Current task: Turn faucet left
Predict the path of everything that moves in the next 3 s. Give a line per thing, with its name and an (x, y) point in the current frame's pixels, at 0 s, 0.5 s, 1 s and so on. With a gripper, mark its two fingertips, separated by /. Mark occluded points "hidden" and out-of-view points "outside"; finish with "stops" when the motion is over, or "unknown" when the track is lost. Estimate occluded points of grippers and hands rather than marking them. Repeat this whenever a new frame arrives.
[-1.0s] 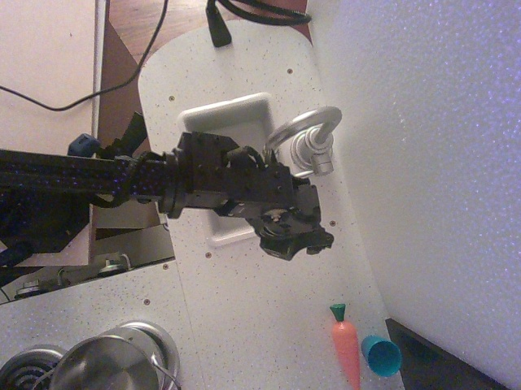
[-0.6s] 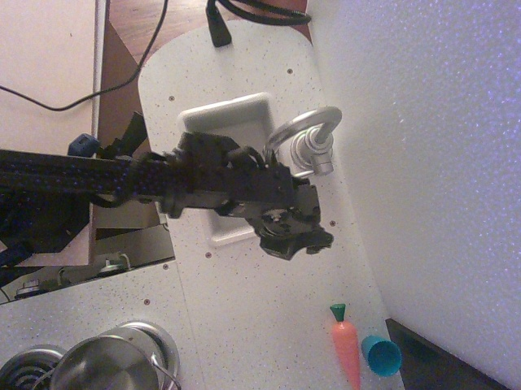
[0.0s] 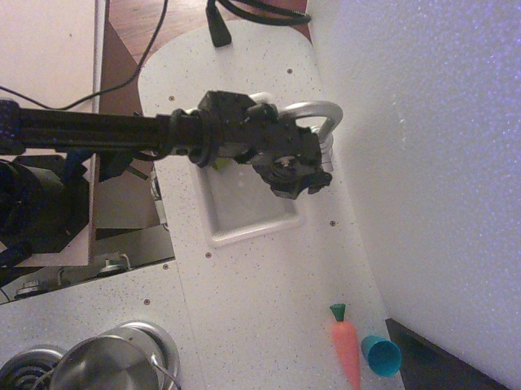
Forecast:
silver faucet: (309, 138) (314, 134) (333, 119) (329, 119) (325, 118) stops
black robot gripper: (312, 193)/(304, 140) (306, 189)/(309, 144) (287, 178)/(335, 181) (252, 172)/(278, 158) (216, 166)/(221, 134) (216, 167)/(226, 137) (217, 167)/(227, 138)

